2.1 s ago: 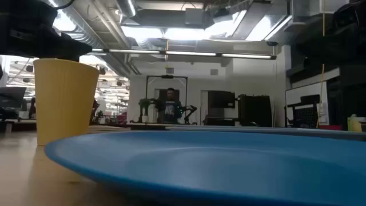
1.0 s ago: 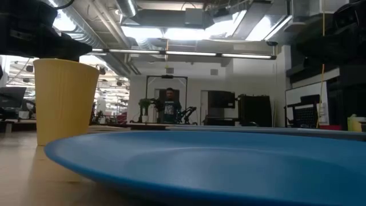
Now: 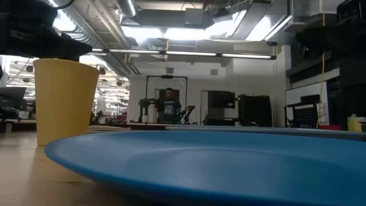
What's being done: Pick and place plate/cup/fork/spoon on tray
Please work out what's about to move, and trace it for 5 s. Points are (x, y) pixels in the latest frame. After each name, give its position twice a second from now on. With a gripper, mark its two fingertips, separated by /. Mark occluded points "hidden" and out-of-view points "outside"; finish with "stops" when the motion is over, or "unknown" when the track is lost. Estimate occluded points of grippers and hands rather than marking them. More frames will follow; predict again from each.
robot's left gripper: (90, 49)/(87, 47) (90, 49)/(87, 47) (90, 49)/(87, 47) (90, 49)/(87, 47) (90, 48)/(87, 47) (92, 25)/(89, 22) (94, 5)/outside outside outside (122, 17)/(122, 11) (97, 37)/(97, 33)
robot's right gripper: (306, 28)/(299, 32) (306, 25)/(299, 29) (306, 35)/(298, 40) (306, 37)/(298, 43) (309, 8)/(301, 14) outside/(306, 1) outside/(306, 0) outside/(302, 5) (306, 4)/(299, 11) (305, 9)/(298, 16) (305, 10)/(298, 17)

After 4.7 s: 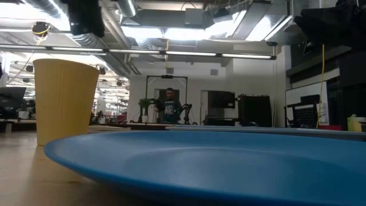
robot's left gripper: (101, 36)/(101, 32) (98, 37)/(98, 33) (111, 37)/(110, 34) (122, 28)/(121, 25) (125, 24)/(125, 20) (132, 18)/(131, 14) (132, 22)/(131, 17) (132, 22)/(132, 17) (133, 22)/(131, 17) (136, 21)/(133, 14) (136, 21)/(133, 15)

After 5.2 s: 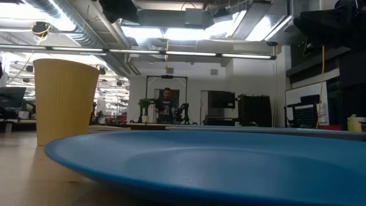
robot's left gripper: (139, 19)/(136, 11) outside outside outside outside outside outside outside (99, 21)/(93, 16) (104, 38)/(98, 33) (82, 66)/(75, 62)
robot's right gripper: (304, 12)/(297, 18) (304, 12)/(297, 18) (304, 13)/(297, 20) (304, 13)/(297, 19) (304, 13)/(297, 19) (304, 14)/(297, 22) (304, 14)/(297, 23) (316, 5)/(306, 16) (314, 13)/(305, 23) stops

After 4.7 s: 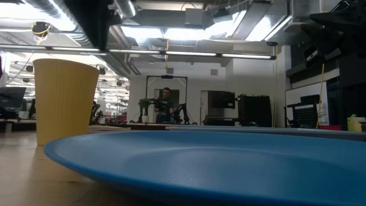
yellow cup: (66, 101) (66, 101) (66, 101) (66, 101) (69, 102) (78, 102) (148, 62) (202, 53) (221, 80) (201, 106) (194, 113)
robot's left gripper: (101, 52)/(96, 49) (84, 68)/(76, 64) (89, 69)/(82, 67) (93, 75)/(86, 73) (94, 96)/(87, 97) (94, 97)/(93, 97) (161, 45)/(161, 45) (200, 54)/(200, 54) (214, 77)/(214, 77) (196, 103)/(196, 103) (188, 108)/(188, 108)

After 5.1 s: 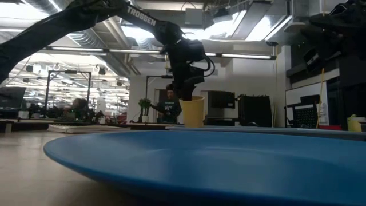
robot's left gripper: (188, 107)/(189, 107) (185, 107)/(187, 108) (186, 107)/(188, 107) (186, 106)/(187, 107) (186, 106)/(188, 107) (188, 94)/(191, 95) (196, 70)/(199, 68) (179, 34)/(179, 26) (152, 50)/(145, 46) (126, 48)/(123, 47) (162, 50)/(164, 42)
robot's right gripper: (313, 18)/(304, 28) (313, 19)/(304, 29) (313, 19)/(304, 29) (313, 19)/(304, 29) (313, 19)/(304, 29) (313, 21)/(304, 30) (313, 23)/(305, 33) (313, 33)/(305, 43) stops

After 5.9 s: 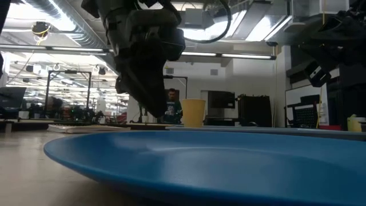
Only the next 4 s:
blue plate: (226, 167) (228, 168) (232, 168) (233, 171) (249, 170) (299, 137) (278, 106) (262, 85) (262, 108)
robot's left gripper: (159, 115)/(162, 111) (157, 135)/(161, 133) (159, 133)/(163, 130) (160, 148)/(163, 145) (186, 128)/(186, 128) (227, 81)/(227, 81) (233, 60)/(233, 60) (227, 68)/(227, 68) (226, 85)/(227, 85)
robot's right gripper: (312, 36)/(304, 46) (312, 36)/(304, 46) (312, 39)/(304, 48) (312, 39)/(304, 48) (312, 39)/(304, 48) (312, 39)/(304, 48) outside outside outside

